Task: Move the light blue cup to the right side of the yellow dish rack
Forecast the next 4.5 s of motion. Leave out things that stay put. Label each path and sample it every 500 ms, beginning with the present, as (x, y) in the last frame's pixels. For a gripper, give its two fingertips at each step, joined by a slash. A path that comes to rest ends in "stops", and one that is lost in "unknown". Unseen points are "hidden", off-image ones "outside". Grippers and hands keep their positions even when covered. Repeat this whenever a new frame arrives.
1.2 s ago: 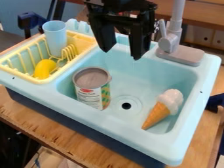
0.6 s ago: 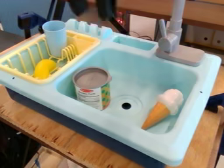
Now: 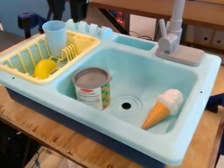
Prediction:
light blue cup: (56, 39) (56, 39) (56, 39) (56, 39) (59, 35) (64, 27) (69, 29) (75, 43) (77, 44) (77, 43)
black robot gripper: (58, 19)/(77, 21) (54, 24)/(72, 29) (53, 27)/(69, 34) (57, 30)/(69, 37) (62, 29)/(68, 33) (66, 20)/(71, 24) (70, 21)/(76, 25) (76, 36)/(82, 40) (79, 36)/(88, 41) (80, 33)/(95, 38)

